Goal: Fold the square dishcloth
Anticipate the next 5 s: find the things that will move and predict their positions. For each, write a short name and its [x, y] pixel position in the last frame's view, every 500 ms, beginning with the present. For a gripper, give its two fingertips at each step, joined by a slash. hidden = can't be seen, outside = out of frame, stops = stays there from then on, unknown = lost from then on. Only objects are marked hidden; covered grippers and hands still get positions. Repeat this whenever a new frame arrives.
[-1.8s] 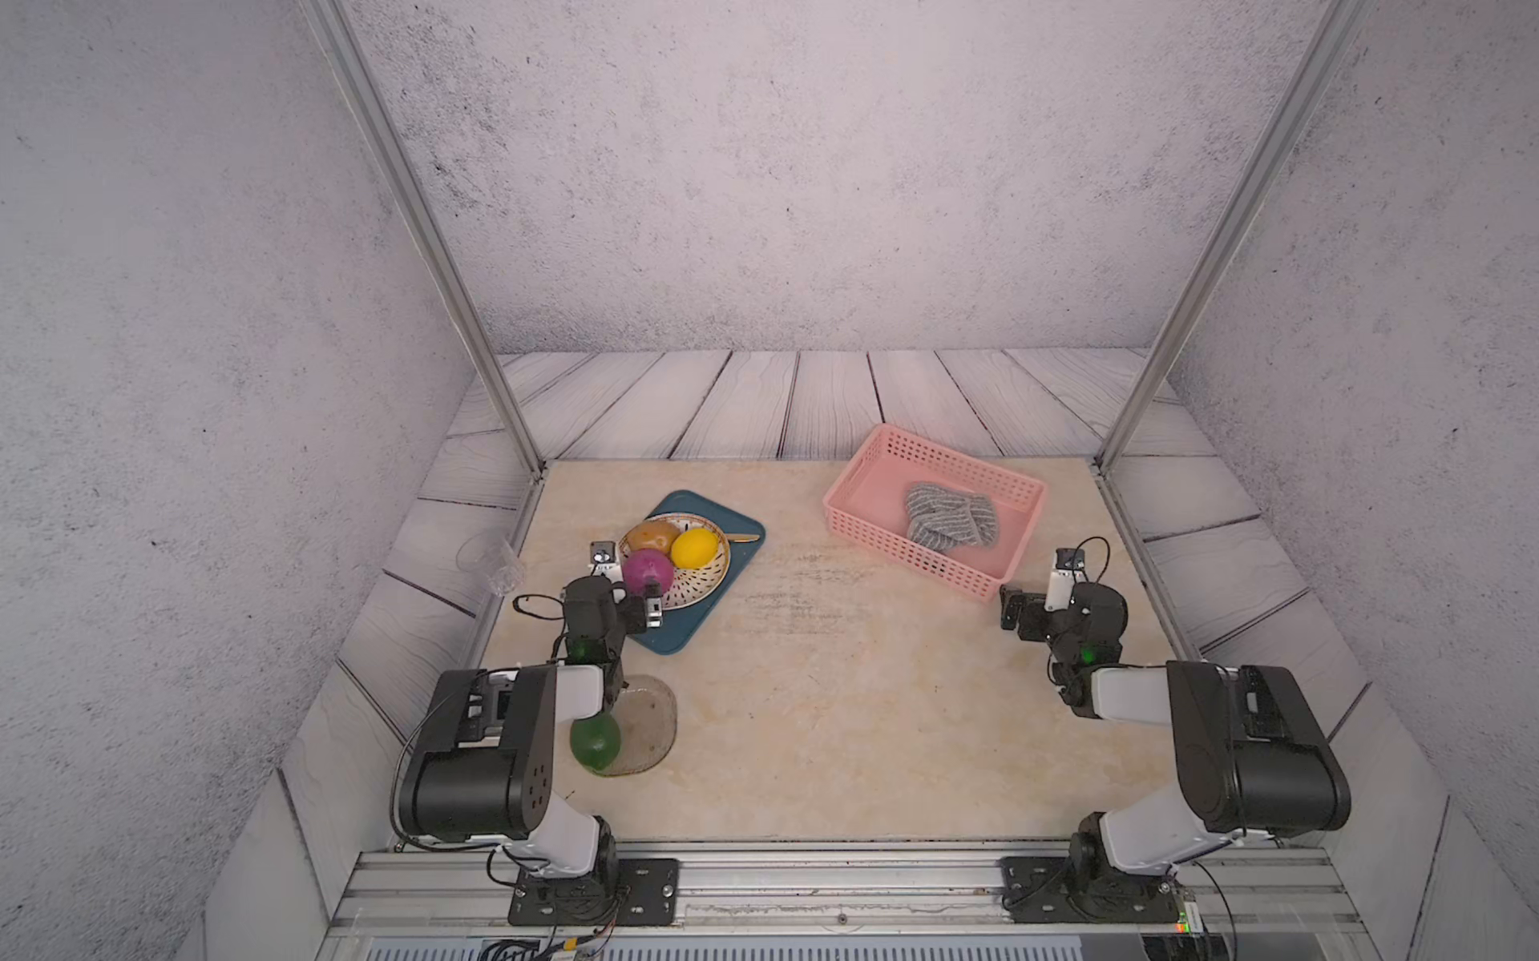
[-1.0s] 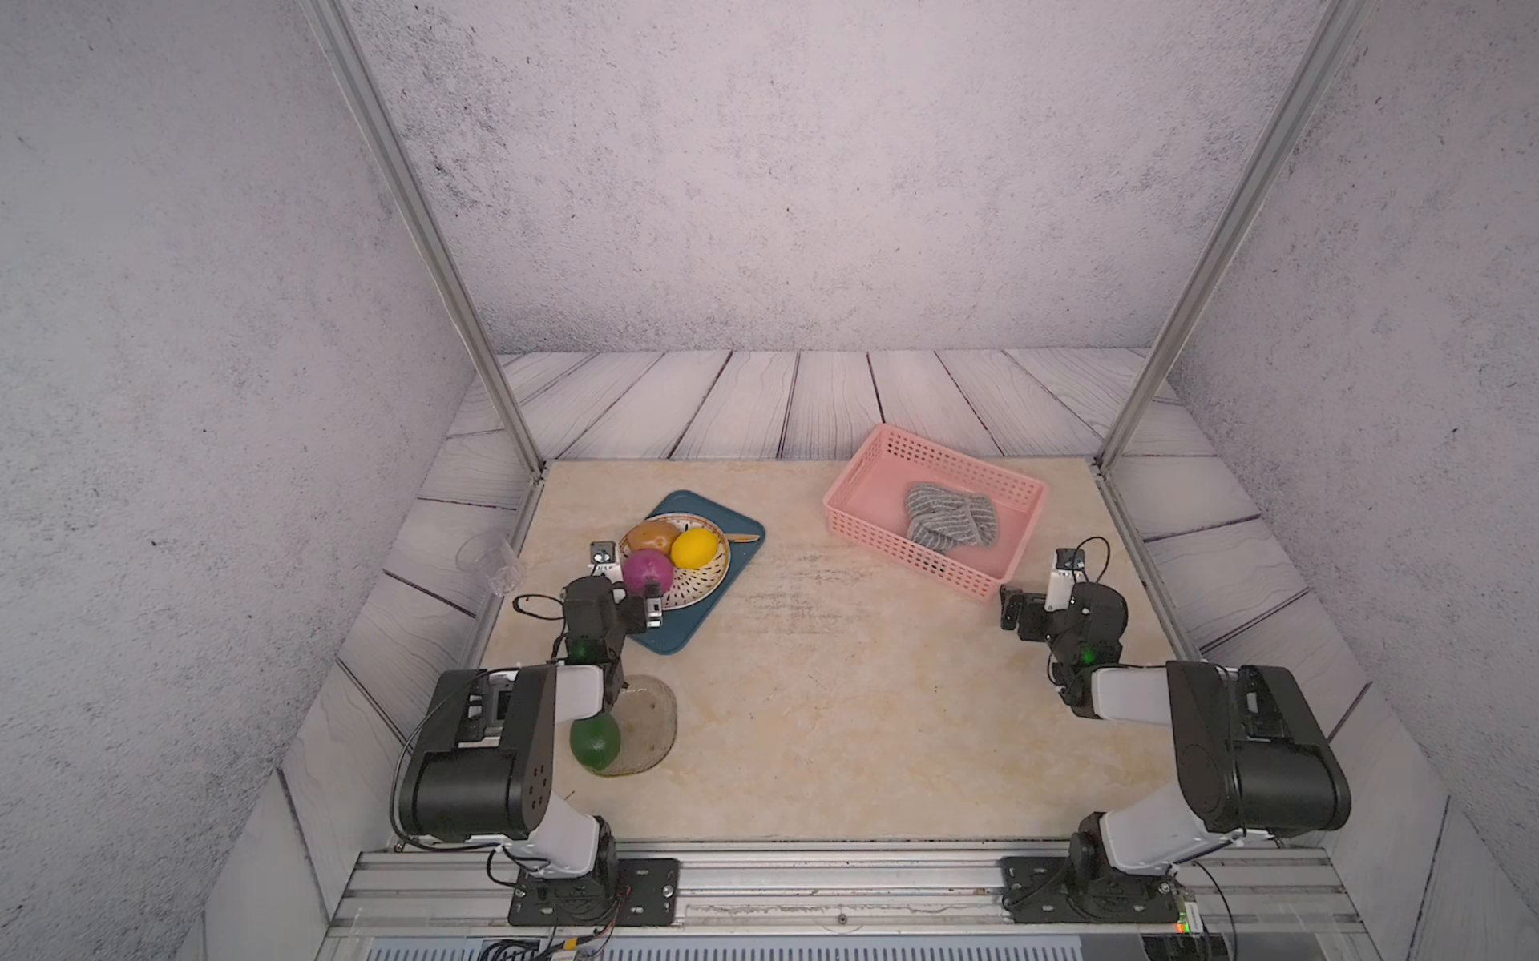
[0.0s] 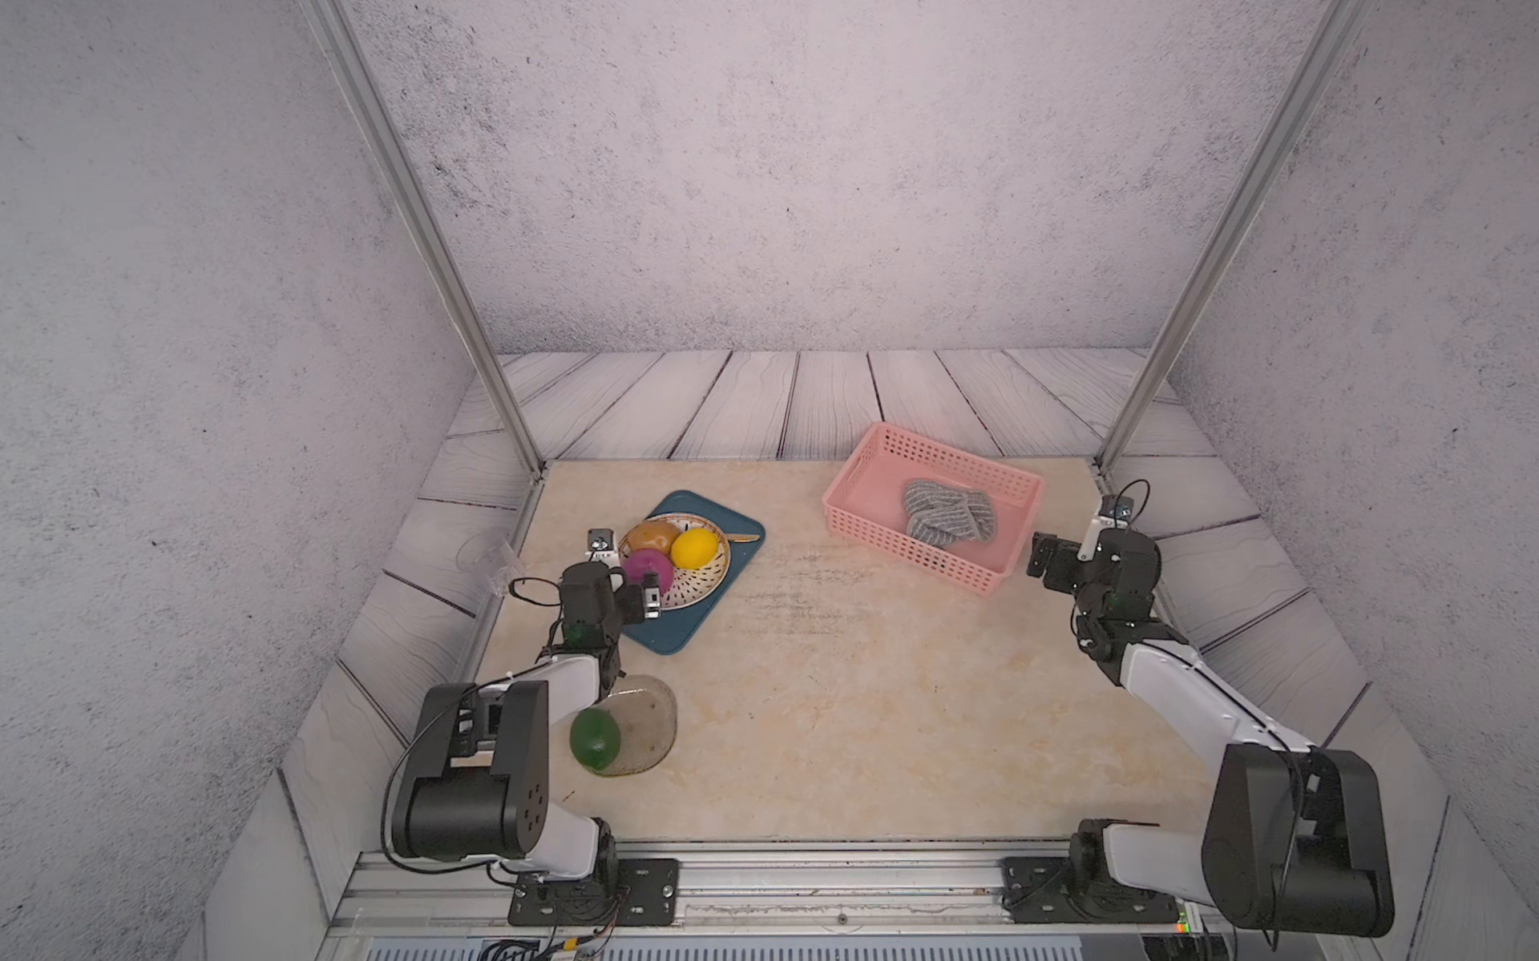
grey striped dishcloth: [947, 512] [947, 512] [947, 512] [948, 512] [950, 512] [950, 512] [950, 512] [950, 512] [977, 499] [965, 511] [849, 557]
robot's left gripper: [587, 577]/[647, 573] [575, 568]/[637, 562] [576, 578]/[638, 570] [575, 576]/[636, 567] [572, 579]/[634, 570] [573, 579]/[634, 570] [572, 580]/[634, 570] [573, 581]/[634, 571] [567, 564]/[630, 552] [584, 533]/[644, 519] [597, 543]/[651, 521]
robot's right gripper: [1042, 537]/[1105, 552] [1037, 510]/[1099, 527] [992, 506]/[1047, 516] [973, 510]/[1013, 517] [979, 519]/[983, 520] [977, 492]/[993, 496] [962, 507]/[984, 511] [967, 502]/[969, 502] [996, 429]/[997, 429] [960, 417]/[962, 417] [855, 463]/[856, 463]

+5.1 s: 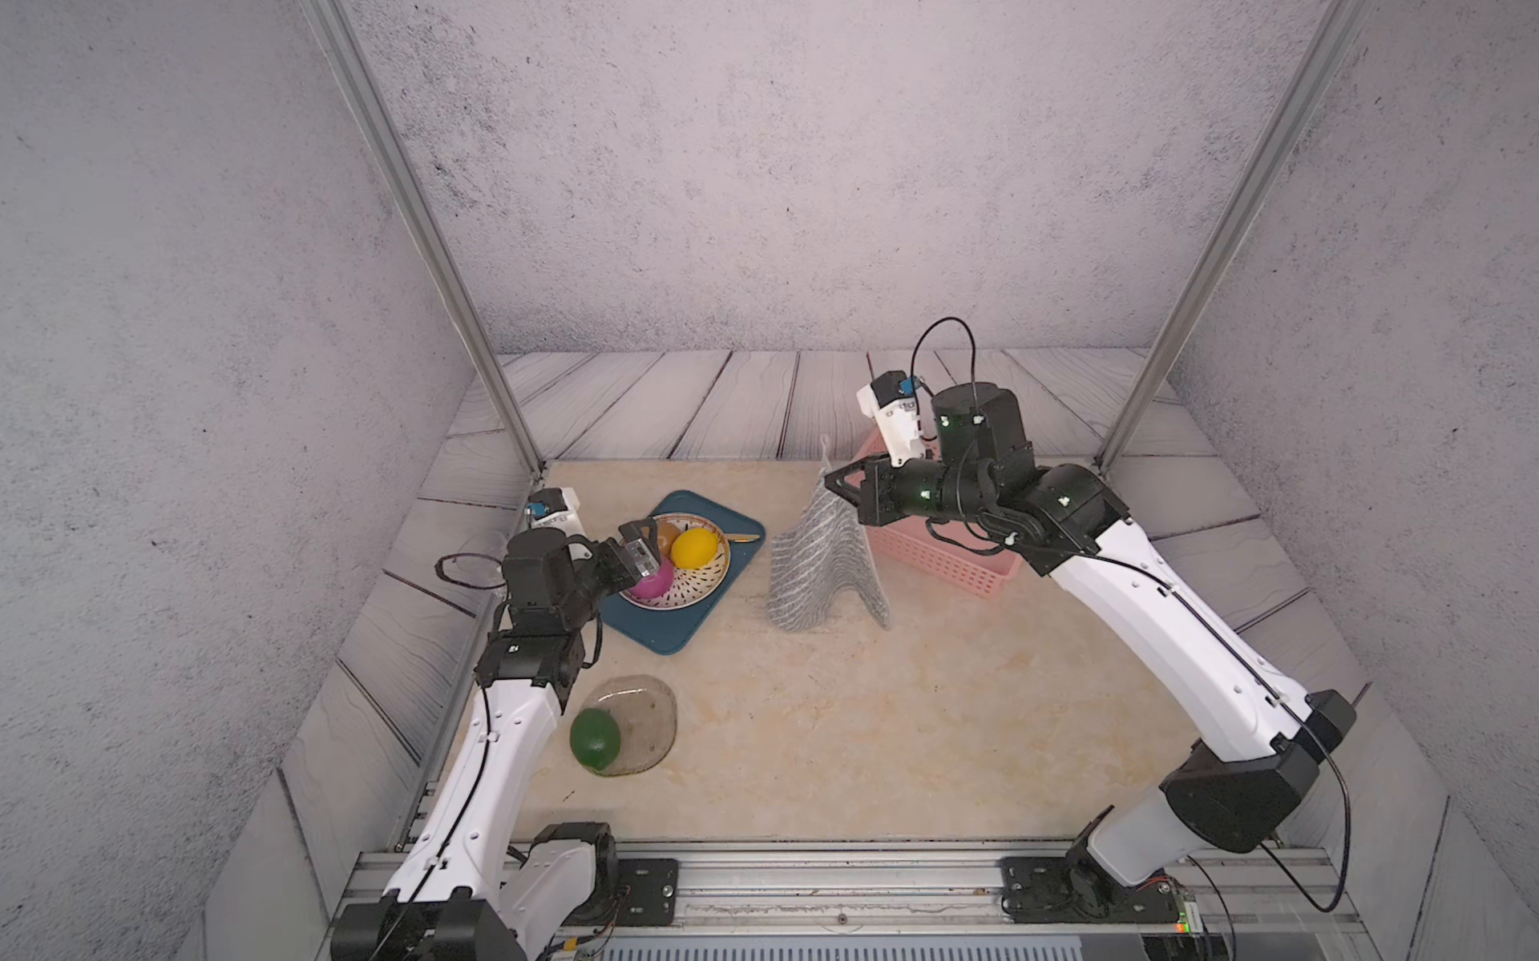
grey striped dishcloth: [822, 567] [818, 627] [860, 627] [864, 629] [865, 629] [872, 624] [879, 616] [890, 603] [885, 612] [882, 658] [873, 677]
robot's left gripper: [598, 546]/[651, 523] [613, 551]/[663, 528] [696, 568]/[739, 557] [777, 582]/[812, 581] [817, 599]/[845, 601] [830, 601]/[850, 602] [844, 601]/[846, 601] [830, 555]/[833, 555] [803, 561]/[805, 561] [794, 609]/[796, 609] [802, 603]/[805, 603]
robot's right gripper: [832, 479]/[833, 478] [842, 533]/[844, 533] [922, 540]/[923, 540] [933, 600]/[935, 601] [937, 609]/[938, 609] [939, 610]/[940, 610] [942, 612]/[943, 612] [971, 584]/[972, 584] [978, 577]/[979, 577] [977, 620]/[978, 620] [953, 613]/[954, 613]

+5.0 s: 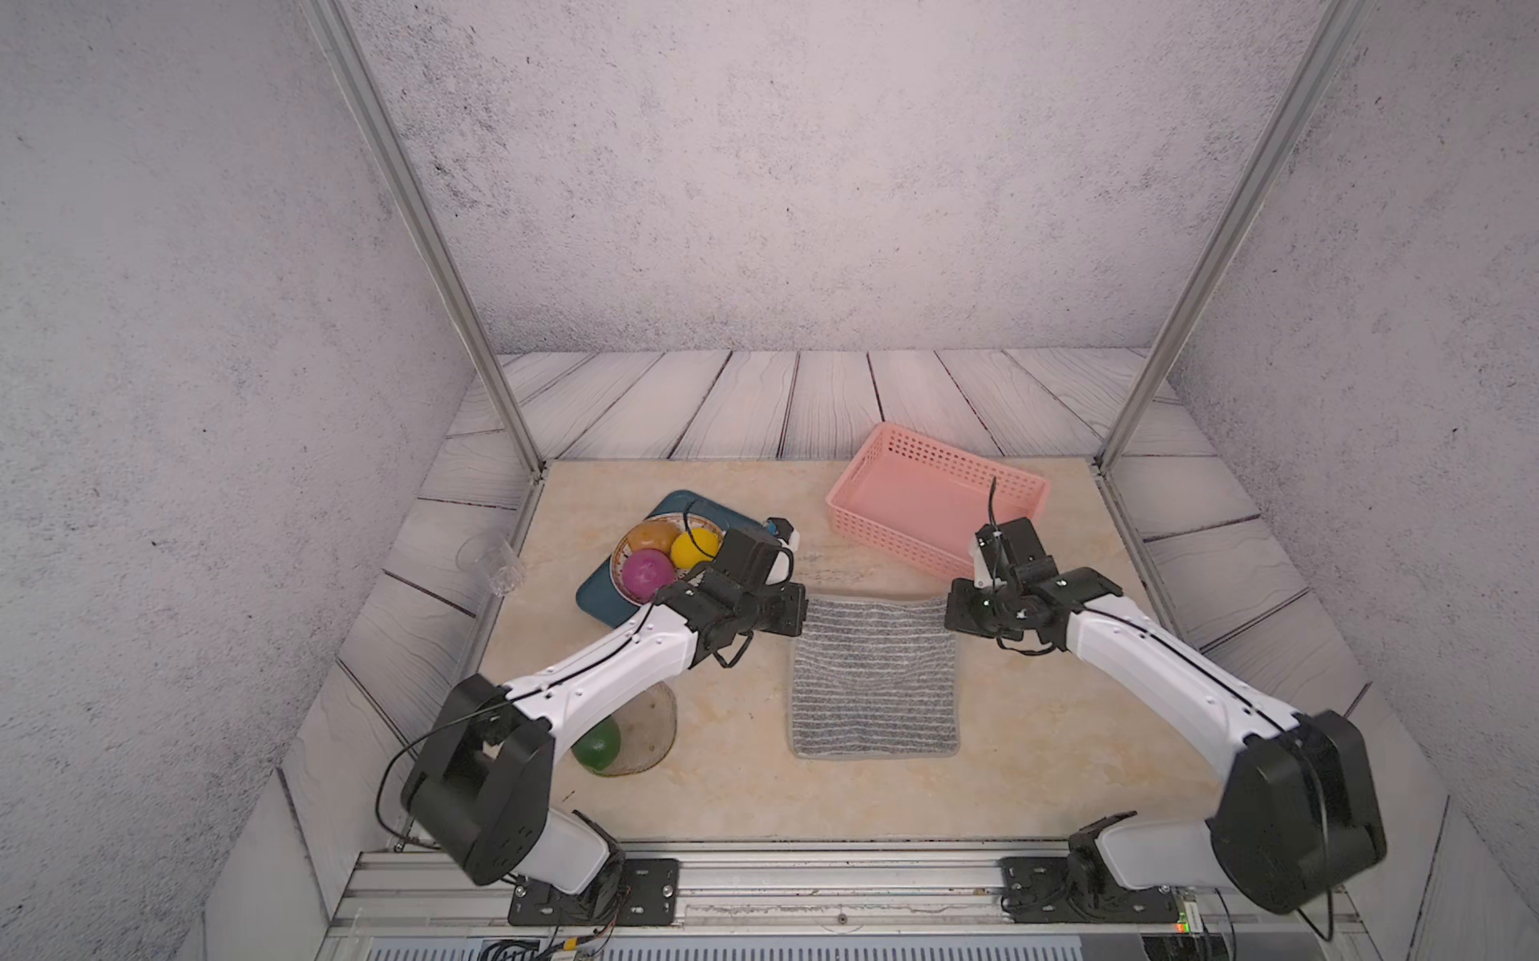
grey striped dishcloth: [873, 678] [863, 649] [863, 649] [863, 649] [863, 649] [863, 649] [861, 648] [861, 650] [859, 669] [864, 640] [866, 640]
robot's left gripper: [802, 603]/[805, 603] [795, 579]/[798, 579] [790, 578]/[803, 579] [778, 574]/[801, 575] [790, 589]/[802, 589] [798, 589]/[800, 589] [796, 577]/[798, 578] [791, 584]/[793, 585] [789, 604]/[791, 605] [796, 579]/[798, 579] [799, 581]/[801, 581]
robot's right gripper: [953, 613]/[954, 613] [927, 582]/[930, 583] [914, 567]/[941, 568] [916, 566]/[943, 567] [915, 569]/[938, 572] [924, 567]/[925, 567] [933, 558]/[934, 559] [936, 568]/[937, 568] [935, 591]/[936, 592] [941, 556]/[942, 556] [936, 570]/[938, 570]

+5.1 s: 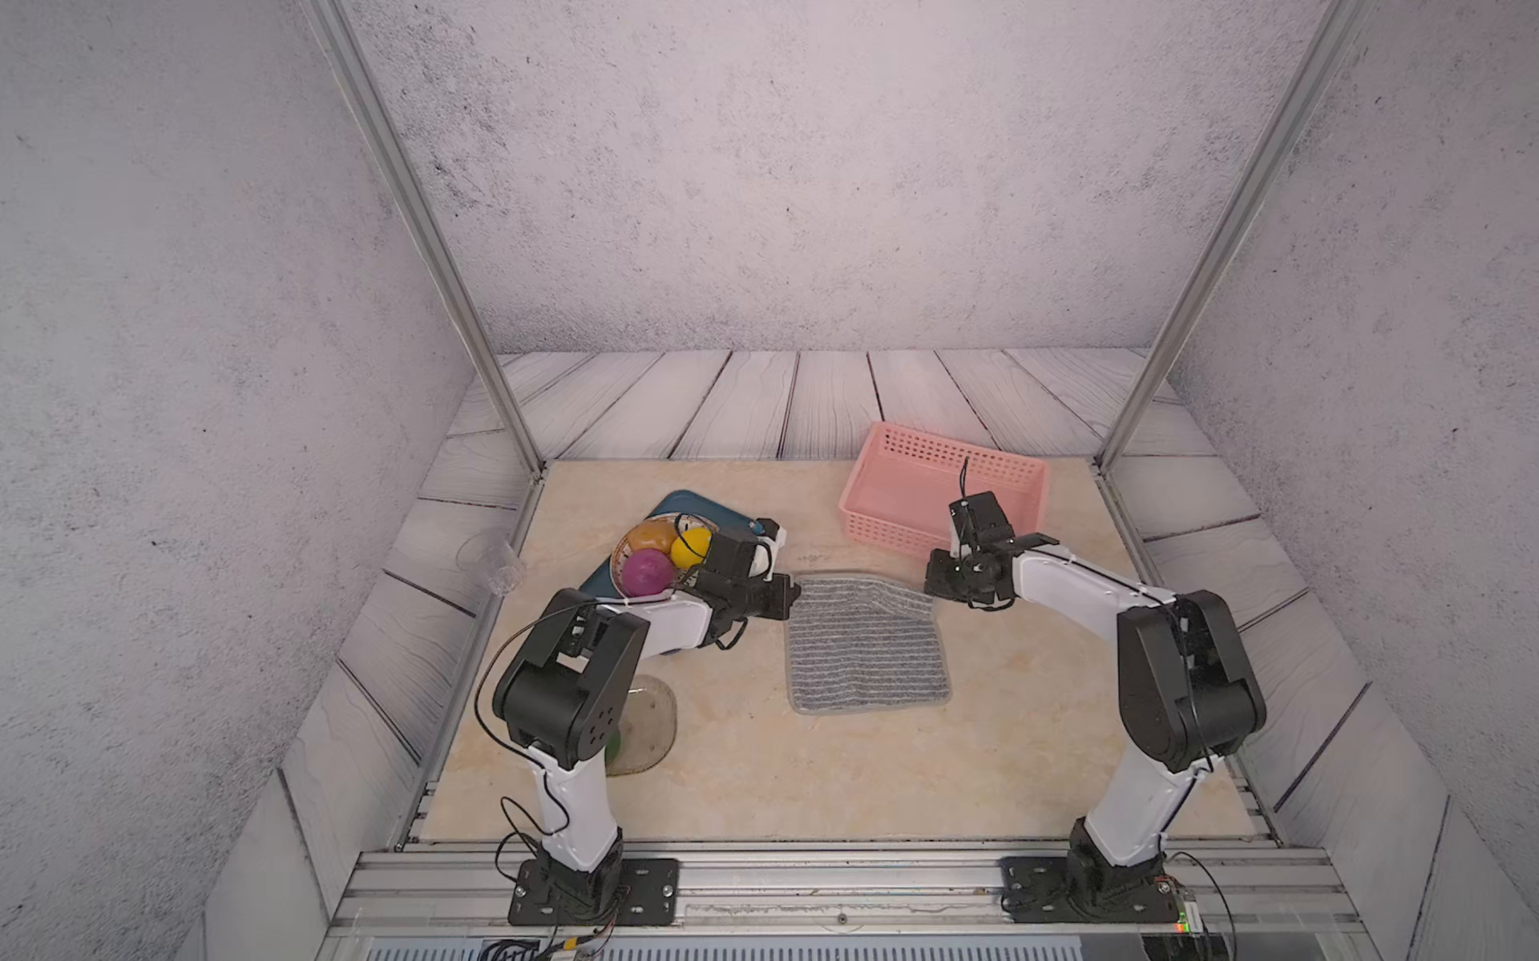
grey striped dishcloth: [866, 641] [866, 653] [866, 668] [868, 673] [868, 675] stops
robot's left gripper: [797, 589]/[799, 590] [795, 602]/[798, 603] [795, 625]/[797, 626] [802, 651]/[805, 652] [798, 661]/[800, 662] [799, 665]/[801, 666] [803, 667]/[805, 668] [800, 676]/[802, 677] [799, 693]/[811, 699] stops
robot's right gripper: [936, 584]/[937, 584] [941, 592]/[942, 593] [947, 608]/[949, 608] [951, 627]/[952, 628] [953, 636]/[954, 637] [955, 650]/[956, 651] [959, 640]/[960, 640] [963, 650]/[964, 651] [963, 655]/[964, 655] [963, 663]/[965, 663] [961, 669]/[975, 673]

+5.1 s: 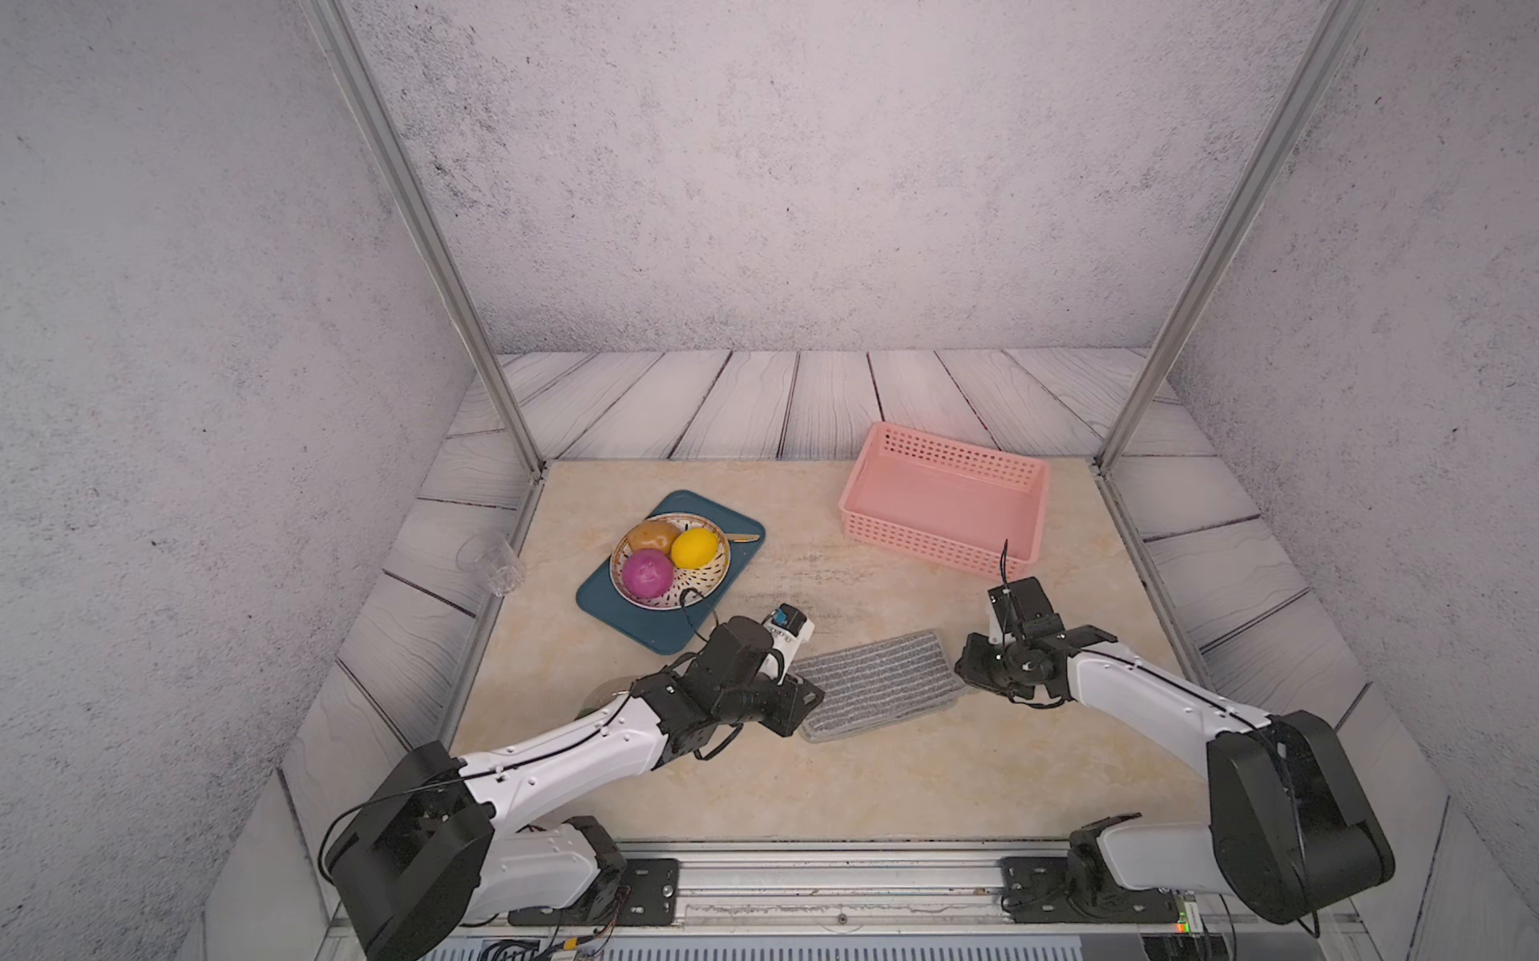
robot's left gripper: [809, 690]/[823, 697] [833, 707]/[845, 714] [814, 730]/[821, 734] [804, 709]/[823, 718] [802, 678]/[814, 680] [784, 677]/[791, 678] [787, 674]/[793, 674] [785, 670]/[803, 671] [779, 674]/[794, 675] [784, 678]/[796, 678] [787, 661]/[804, 662]
robot's right gripper: [961, 669]/[976, 674] [965, 672]/[980, 676] [967, 695]/[981, 700] [971, 668]/[982, 672] [926, 639]/[932, 643] [898, 638]/[901, 641] [898, 616]/[900, 618] [912, 604]/[915, 606] [906, 644]/[909, 645] [926, 658]/[930, 660] [945, 643]/[951, 646]

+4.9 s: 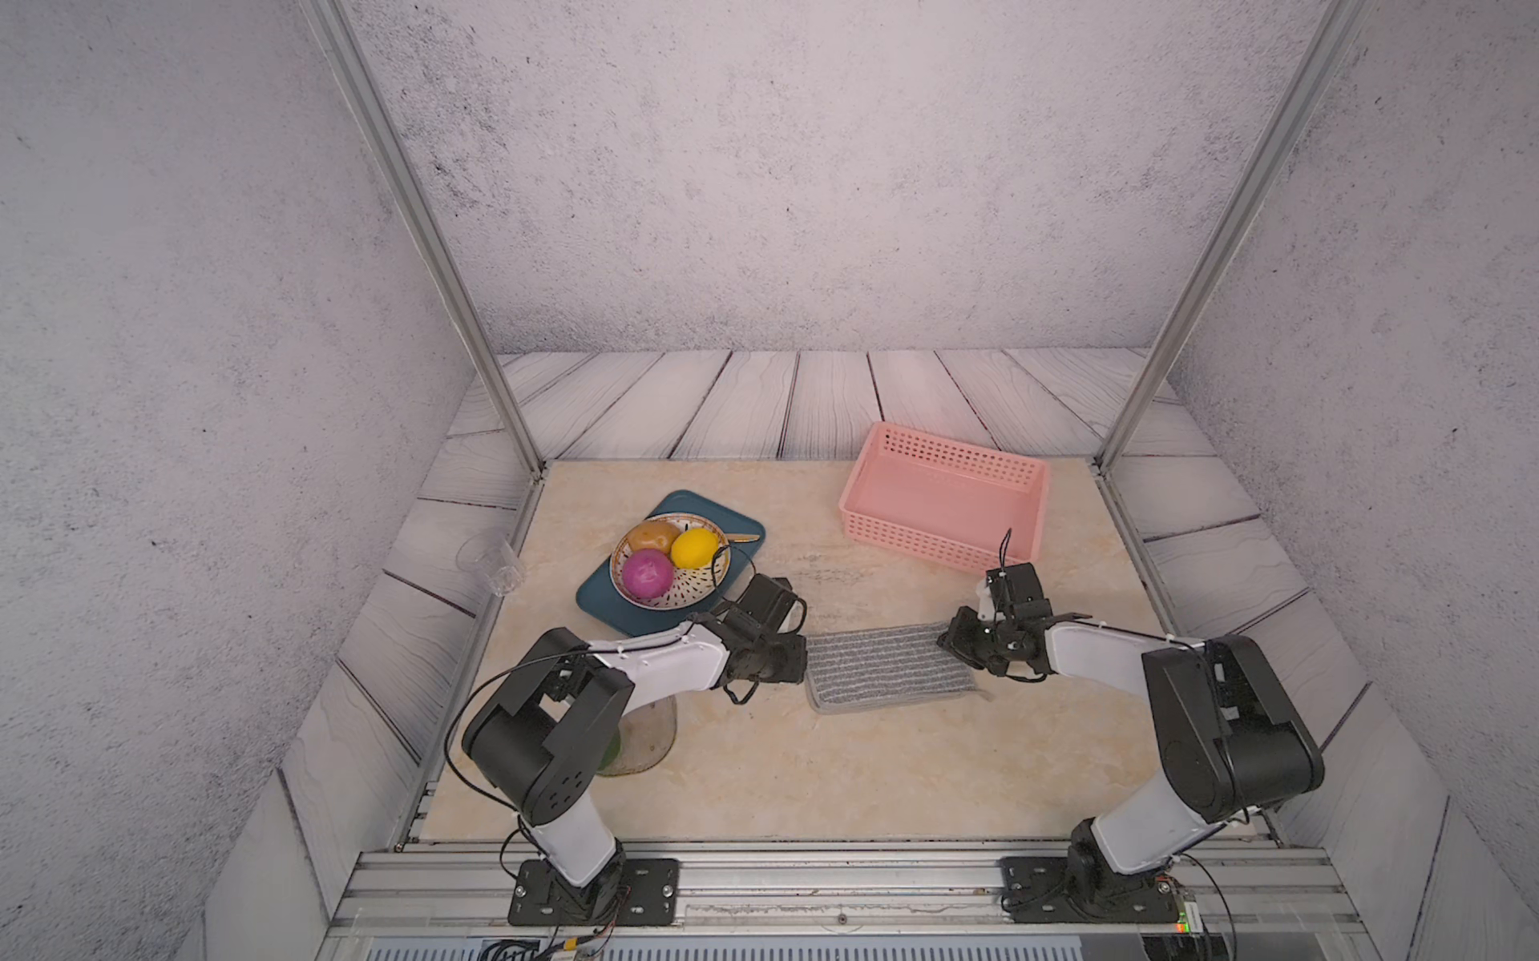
grey striped dishcloth: [887, 665] [887, 665] [889, 665] [892, 665] [894, 665] [891, 662] [882, 661] [873, 662] [864, 663] stops
robot's right gripper: [941, 643]/[945, 645] [969, 628]/[985, 634] [978, 659]/[996, 665] [963, 683]/[982, 689] [967, 685]/[970, 686] [974, 667]/[975, 667] [946, 649]/[947, 649] [896, 652]/[897, 651] [869, 660]/[871, 659] stops

